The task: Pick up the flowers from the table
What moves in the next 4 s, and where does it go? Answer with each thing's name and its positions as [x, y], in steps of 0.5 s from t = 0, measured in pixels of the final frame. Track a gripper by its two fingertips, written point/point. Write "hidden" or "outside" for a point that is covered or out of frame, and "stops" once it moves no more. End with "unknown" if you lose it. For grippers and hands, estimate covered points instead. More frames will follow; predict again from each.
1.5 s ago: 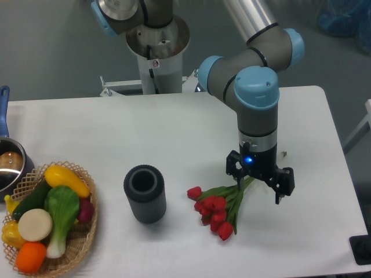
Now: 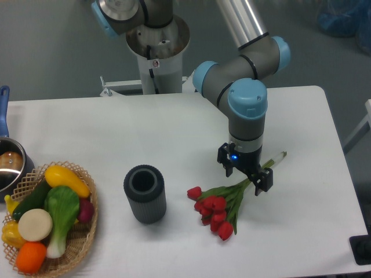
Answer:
bouquet of red tulips: [226, 201] [226, 201] [226, 201] [226, 201] [227, 202] [229, 205] [232, 208] [233, 209] [231, 204]
gripper: [258, 192]/[231, 174] [244, 190]/[220, 172] [246, 197]/[221, 179] [244, 199]/[220, 182] [241, 199]/[225, 187] [240, 199]/[230, 192] [245, 200]/[235, 194] [252, 203]/[241, 197] [252, 200]/[239, 194]

